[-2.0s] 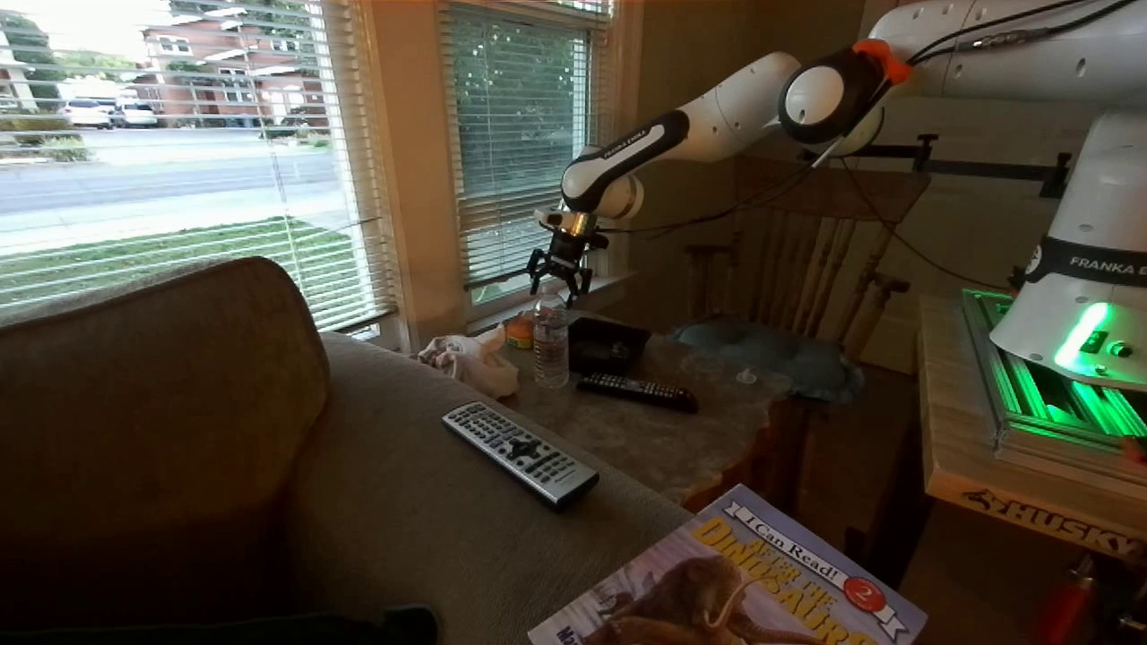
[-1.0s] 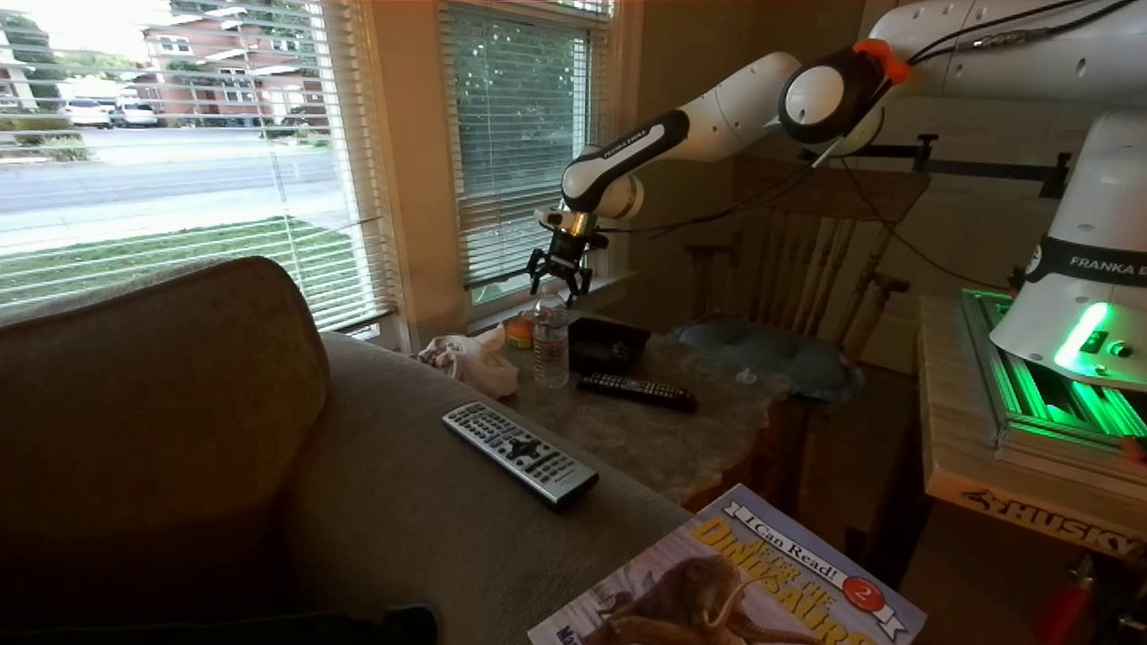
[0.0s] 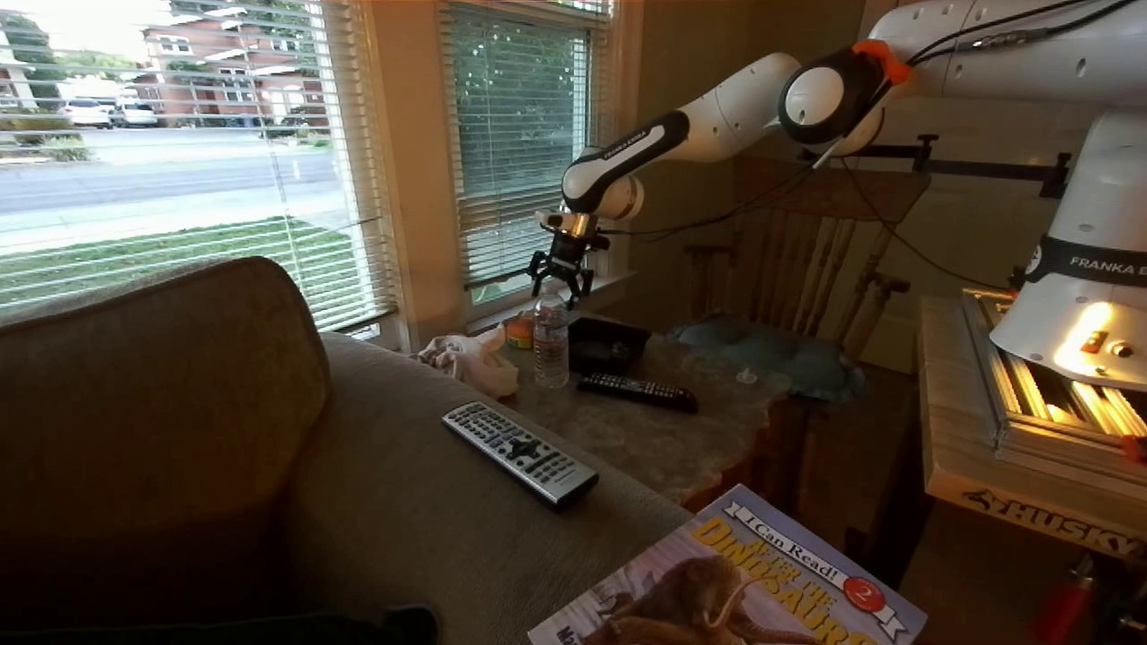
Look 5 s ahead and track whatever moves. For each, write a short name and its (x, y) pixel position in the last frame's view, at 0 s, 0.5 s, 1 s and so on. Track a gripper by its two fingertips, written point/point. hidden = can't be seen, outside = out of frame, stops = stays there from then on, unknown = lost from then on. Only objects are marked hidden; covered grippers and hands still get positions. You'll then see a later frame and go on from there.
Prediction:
gripper: (537, 297)/(569, 310) (537, 314)/(568, 328) (537, 313)/(568, 328) (525, 298)/(556, 314) (524, 309)/(556, 323) (534, 315)/(566, 328) (551, 322)/(583, 333) (566, 329)/(599, 339) (569, 328)/(602, 338) (570, 338)/(595, 346) (575, 342)/(582, 345)

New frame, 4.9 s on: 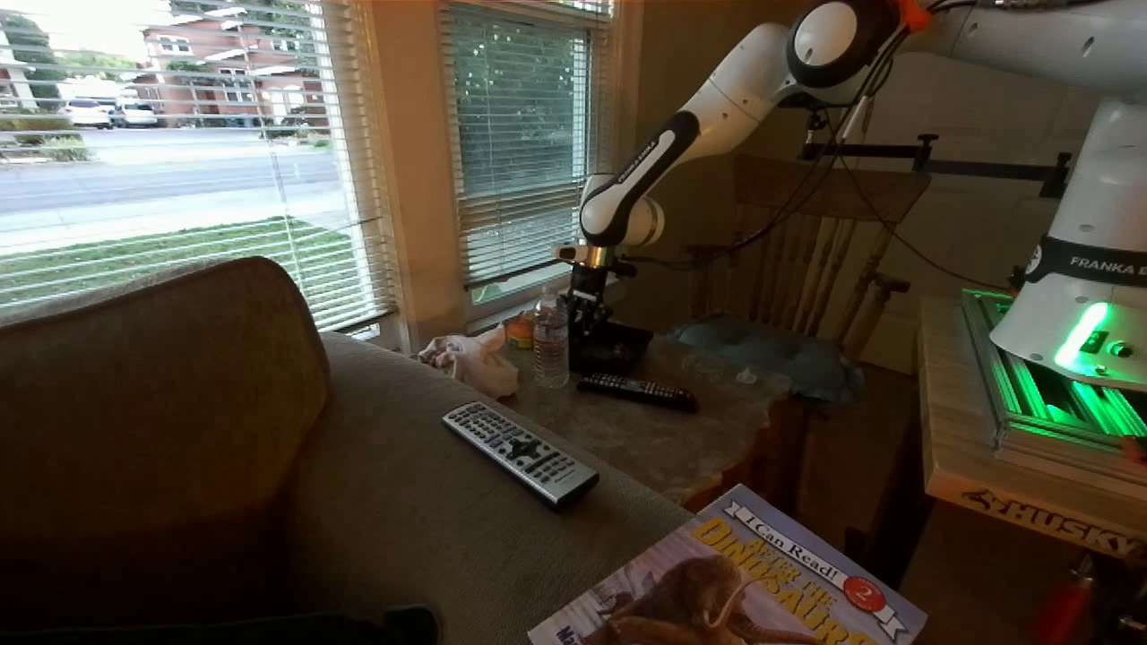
black plastic container: (608, 346) (608, 346) (608, 346) (607, 346) (605, 345) (601, 344) (596, 344) (589, 344) (585, 344) stops

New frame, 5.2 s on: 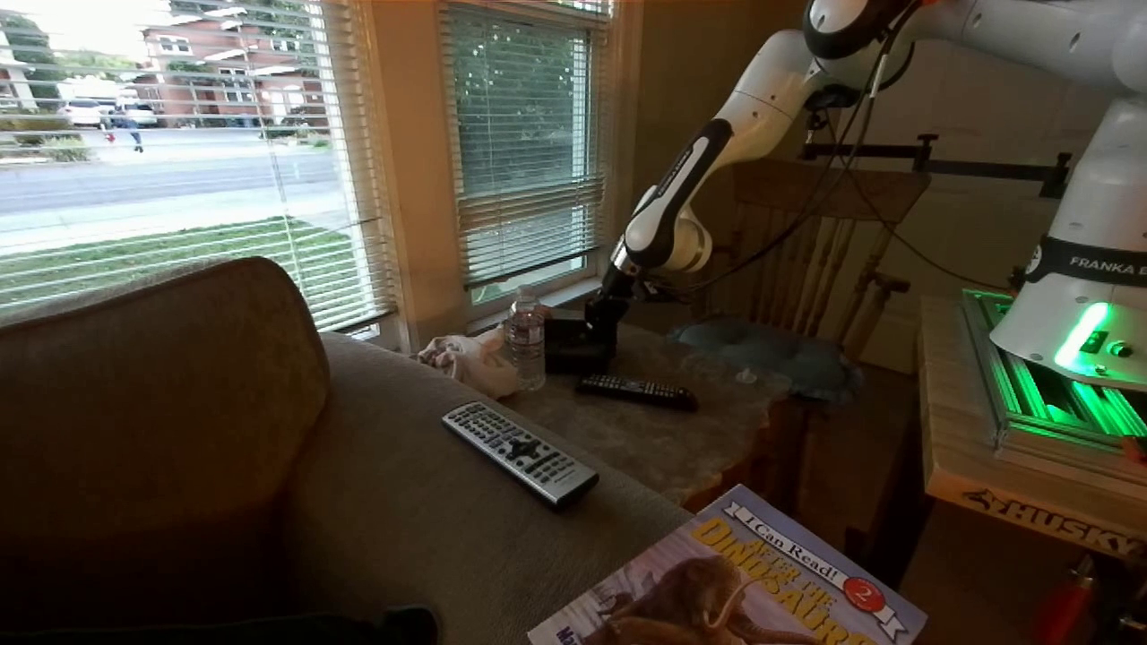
gripper: (593, 337)/(588, 338) (591, 339)/(585, 339) (588, 339)/(583, 340) (585, 334)/(574, 334) (586, 323)/(561, 323) (586, 315)/(557, 313) (583, 301)/(555, 298) (584, 313)/(556, 308) (615, 318)/(587, 309) (647, 294)/(620, 297) (646, 288)/(623, 297)

